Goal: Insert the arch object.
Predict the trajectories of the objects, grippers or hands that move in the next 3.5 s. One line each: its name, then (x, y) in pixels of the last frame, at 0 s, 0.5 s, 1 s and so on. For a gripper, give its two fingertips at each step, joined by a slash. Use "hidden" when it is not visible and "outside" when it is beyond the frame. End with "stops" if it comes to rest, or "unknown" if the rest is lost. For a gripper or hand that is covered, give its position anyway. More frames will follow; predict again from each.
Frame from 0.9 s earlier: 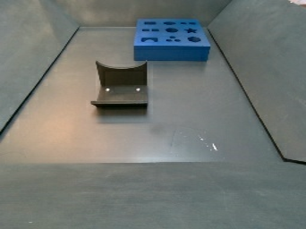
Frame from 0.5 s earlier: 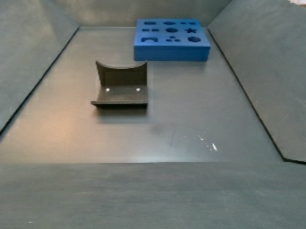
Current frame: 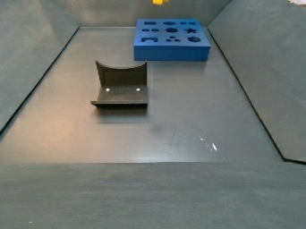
orange arch block: (160, 0) (161, 4) (158, 7) (151, 13) (147, 16) (152, 21) (149, 28) (147, 32)
robot gripper: outside outside outside (151, 8)/(151, 5) (147, 12)/(147, 10) (152, 18)/(152, 15) (149, 26)/(148, 22) (147, 30)/(146, 26)

